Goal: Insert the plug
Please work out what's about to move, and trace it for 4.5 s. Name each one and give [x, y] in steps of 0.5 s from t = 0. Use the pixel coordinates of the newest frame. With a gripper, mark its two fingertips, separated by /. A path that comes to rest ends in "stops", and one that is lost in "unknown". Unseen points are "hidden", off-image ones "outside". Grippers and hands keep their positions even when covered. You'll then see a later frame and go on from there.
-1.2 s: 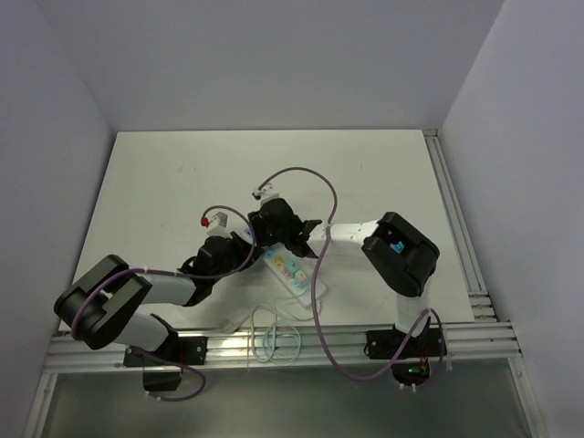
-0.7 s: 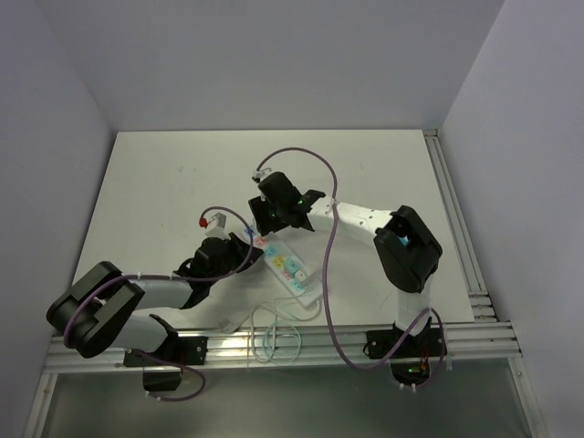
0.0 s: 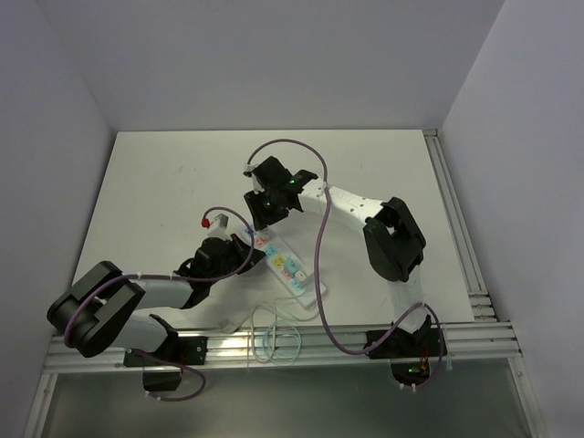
white power strip with colored sockets: [284, 263] [283, 262] [282, 261] [280, 260] [269, 256] stops
small white plug: [265, 231] [267, 231] hidden hidden hidden hidden hidden hidden [253, 222] [253, 222]
robot's left gripper: [264, 253]/[264, 253] [267, 255]/[267, 255] [267, 254]/[267, 254] [264, 251]/[264, 251] [255, 250]/[255, 250] [250, 252]/[250, 252] [236, 246]/[238, 245] [229, 247]/[231, 245] [223, 240]/[230, 236] [226, 244]/[241, 234]
robot's right gripper: [256, 228]/[267, 223] [261, 225]/[265, 224] [264, 227]/[268, 225] [260, 226]/[264, 224] [251, 226]/[255, 225] [247, 227]/[251, 225] [245, 228]/[252, 225] [246, 236]/[264, 227] [249, 205]/[277, 196] [297, 230]/[327, 226]

